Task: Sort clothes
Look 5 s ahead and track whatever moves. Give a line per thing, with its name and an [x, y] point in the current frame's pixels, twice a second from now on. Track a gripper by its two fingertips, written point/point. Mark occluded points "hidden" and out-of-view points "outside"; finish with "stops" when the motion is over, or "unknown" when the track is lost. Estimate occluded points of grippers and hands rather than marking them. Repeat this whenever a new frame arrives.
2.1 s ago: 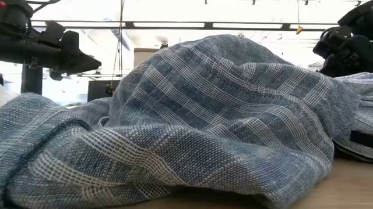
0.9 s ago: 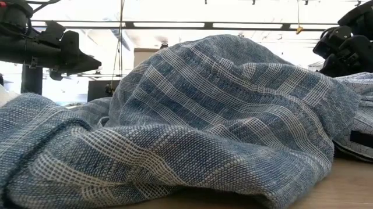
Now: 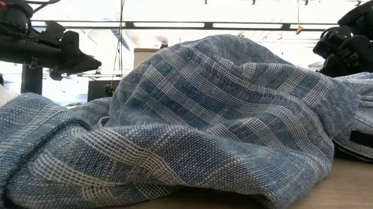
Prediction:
robot's right gripper: [300, 88]/[295, 93] [300, 88]/[295, 93] [300, 88]/[295, 93] [300, 88]/[295, 93] [300, 88]/[295, 93] [296, 79]/[292, 87] [292, 72]/[290, 81] [299, 52]/[296, 64] [308, 49]/[306, 64] [302, 31]/[301, 42] [286, 24]/[287, 30]

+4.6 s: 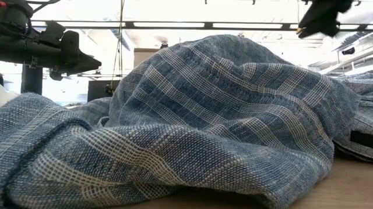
black garment: hidden hidden hidden hidden [305, 71] [271, 47] [237, 22] [214, 23] [194, 30] hidden hidden
robot's right gripper: [298, 27]/[298, 36] [290, 35]/[291, 39] [293, 80]/[289, 81] [293, 90]/[292, 90] [298, 46]/[298, 46] outside outside outside outside [200, 21]/[201, 24] [227, 31]/[230, 36]

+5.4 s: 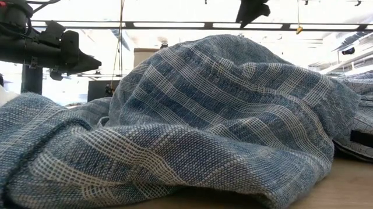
light grey patterned garment: hidden hidden hidden hidden hidden hidden hidden [90, 104] [112, 66] [136, 35] hidden
robot's left gripper: [98, 67]/[101, 64] [98, 67]/[101, 64] [99, 64]/[101, 61] [102, 59]/[103, 54] [105, 68]/[108, 65] [99, 97]/[106, 97] [89, 127]/[94, 128] [102, 87]/[102, 87] [129, 22]/[130, 22] outside outside
robot's right gripper: [239, 23]/[242, 28] [270, 41]/[273, 46] [282, 57]/[284, 64] [270, 68]/[270, 76] [269, 67]/[269, 75] [269, 68]/[269, 75] [269, 68]/[269, 75] [269, 67]/[269, 74] stops

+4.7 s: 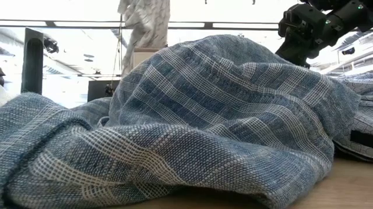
white cloth: hidden hidden hidden hidden hidden hidden hidden hidden hidden [98, 62] [142, 37]
robot's left gripper: outside outside [190, 17]/[191, 16] [195, 75]/[200, 73] [182, 34]/[186, 30] [143, 1]/outside [99, 38]/[102, 33] [61, 112]/[65, 109] [70, 101]/[70, 101] [115, 10]/[115, 10] outside

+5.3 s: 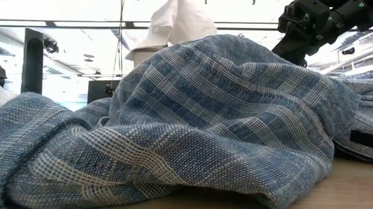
dark teal garment: hidden hidden hidden hidden hidden hidden hidden hidden hidden [275, 41] [246, 36]
robot's left gripper: outside [184, 29]/[187, 26] [162, 21]/[164, 18] [116, 25]/[117, 19] [106, 59]/[106, 53] [109, 73]/[108, 66] [108, 73]/[107, 66] [105, 73]/[104, 66] stops
robot's right gripper: [267, 59]/[266, 68] [268, 60]/[267, 68] [269, 56]/[268, 64] [277, 52]/[275, 61] [313, 83]/[313, 90] [309, 80]/[311, 83] [311, 98]/[320, 98] [316, 124]/[322, 123] [299, 52]/[300, 52] outside outside

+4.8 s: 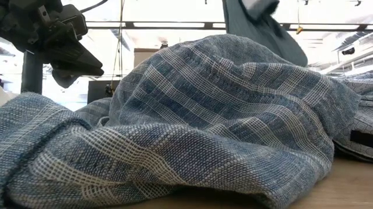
dark teal garment: [260, 34] [226, 39] hidden hidden hidden hidden [241, 63] [246, 63] [248, 59] [235, 43] [202, 34]
cardboard box: [189, 87] [189, 87] [189, 87] [189, 87] [189, 87] [189, 87] [189, 87] [189, 87] [188, 87] [180, 89] [179, 89]
robot's right gripper: outside outside [203, 27]/[203, 27] [198, 50]/[201, 54] [232, 24]/[235, 28] [286, 20]/[288, 25] [294, 83]/[296, 86] [271, 108]/[272, 109] [263, 97]/[263, 97] [234, 23]/[234, 23] outside

